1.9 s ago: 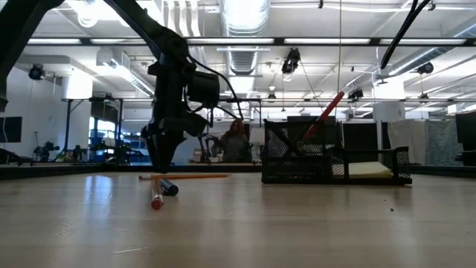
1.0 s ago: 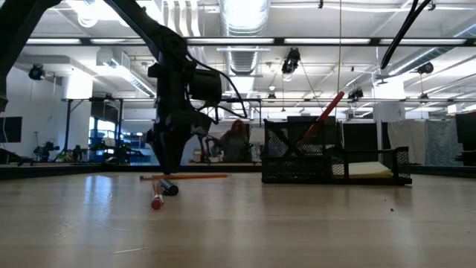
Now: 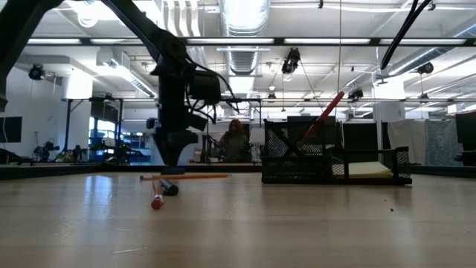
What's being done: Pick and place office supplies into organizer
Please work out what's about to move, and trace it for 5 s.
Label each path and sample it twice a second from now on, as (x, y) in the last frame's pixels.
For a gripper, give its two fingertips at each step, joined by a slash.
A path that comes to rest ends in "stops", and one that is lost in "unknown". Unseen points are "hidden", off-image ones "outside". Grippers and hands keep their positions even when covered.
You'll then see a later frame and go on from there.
blue eraser: (173, 170) (173, 170) (174, 170) (174, 170) (174, 170) (173, 170) (178, 170) (196, 170) stops
robot's left gripper: (168, 164)/(173, 169) (177, 167)/(181, 166) (168, 167)/(174, 168) (175, 170)/(182, 171) (172, 179)/(179, 181) (168, 178)/(171, 179) (172, 177)/(172, 178) (222, 125)/(222, 125) (198, 133)/(198, 133) (188, 154)/(185, 154) (195, 157)/(193, 158)

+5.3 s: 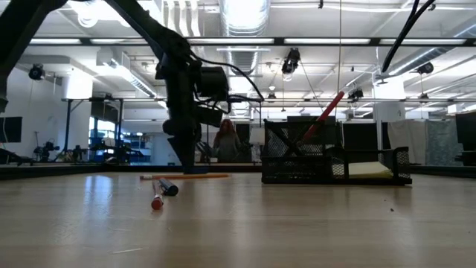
blue eraser: (196, 170) (195, 170) (201, 159) (240, 114) (294, 114) (300, 141) (292, 151) (292, 167) stops
robot's left gripper: (191, 170)/(189, 171) (196, 174)/(196, 175) (195, 171)/(195, 171) (235, 118)/(235, 118) (306, 121)/(306, 121) (300, 146)/(301, 147) (293, 153)/(294, 156) (260, 121)/(261, 122) (186, 144)/(191, 144) (188, 170)/(193, 170) (190, 171)/(198, 170)

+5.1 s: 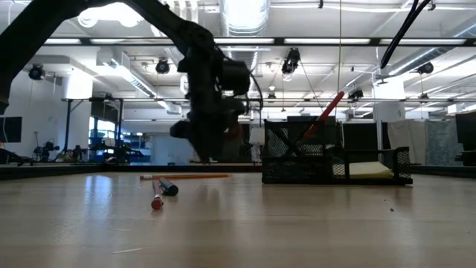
orange pencil: (185, 176) (185, 176) (185, 176) (185, 176) (184, 176) (182, 177) (180, 177) (180, 177) (179, 176) (179, 172) (179, 167)
robot's left gripper: (205, 164)/(212, 162) (228, 161)/(228, 161) (231, 173)/(231, 173) (232, 169)/(232, 169) (224, 175)/(224, 175) (229, 174)/(229, 174) (225, 163)/(225, 163) (227, 171)/(227, 171) (225, 174)/(225, 174) (222, 181)/(222, 181) (223, 183)/(223, 183)

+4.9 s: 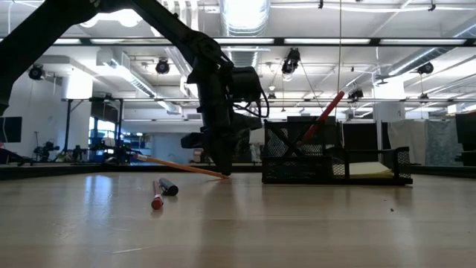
orange pencil: (181, 167) (174, 167) (169, 167) stops
robot's left gripper: (223, 182)/(223, 182) (216, 189)/(216, 189) (211, 193)/(211, 193) (206, 202)/(206, 202) (210, 202)/(210, 202) (209, 208)/(209, 208) (204, 210)/(204, 210) (204, 212)/(204, 212) (204, 210)/(204, 210) (201, 210)/(201, 210) (200, 211)/(200, 211)
robot's right gripper: outside (413, 28)/(419, 34) (283, 29)/(289, 37) (196, 15)/(199, 24) (166, 87)/(168, 89) (181, 59)/(185, 62) (187, 66)/(188, 68) (240, 53)/(237, 57) (207, 59)/(202, 61) (196, 74)/(190, 74) (196, 50)/(195, 59)

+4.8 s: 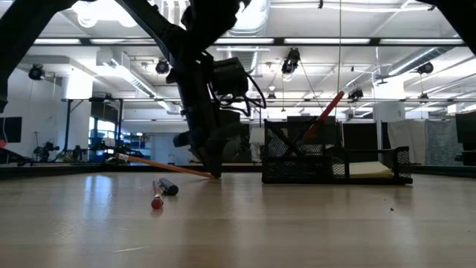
orange pencil: (167, 167) (167, 167) (167, 167) (168, 167) (173, 167) (177, 166) (180, 166) (180, 166) (181, 166) (184, 166) (187, 166)
robot's left gripper: (199, 210)/(199, 210) (201, 212)/(201, 212) (200, 212)/(200, 212) (199, 209)/(199, 209) (205, 207)/(205, 207) (211, 205)/(211, 205) (213, 206)/(213, 206) (213, 206)/(213, 206) (214, 206)/(214, 206) (217, 205)/(217, 205) (220, 207)/(220, 207)
robot's right gripper: (186, 62)/(183, 65) (211, 55)/(210, 63) (174, 18)/(178, 31) (184, 62)/(194, 75) (151, 84)/(163, 95) (163, 116)/(173, 126) (176, 107)/(194, 115) (154, 88)/(155, 85) (143, 112)/(144, 105) (138, 123)/(141, 117) (147, 141)/(147, 134)

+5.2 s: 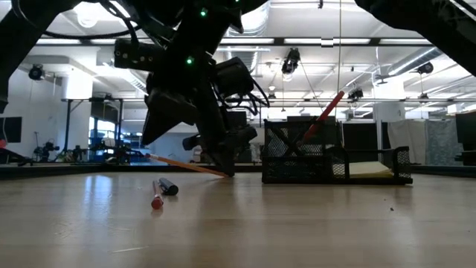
orange pencil: (188, 166) (191, 166) (191, 166) (192, 166) (192, 166) (191, 167) (191, 167) (189, 166) (179, 169) (152, 179) (152, 179)
robot's left gripper: (220, 208)/(220, 208) (226, 209)/(226, 209) (225, 215)/(225, 215) (226, 216)/(226, 216) (227, 220)/(227, 220) (226, 218)/(226, 218) (223, 219)/(223, 219) (216, 215)/(216, 215) (222, 192)/(222, 192) (228, 126)/(228, 126) (116, 125)/(116, 125)
robot's right gripper: (146, 141)/(146, 134) (127, 122)/(132, 120) (120, 99)/(127, 105) (240, 90)/(233, 92) (206, 78)/(204, 82) (225, 21)/(222, 31) (262, 28)/(263, 28) (262, 50)/(264, 50) (256, 65)/(259, 63) (264, 4)/(267, 7) (279, 33)/(281, 35)

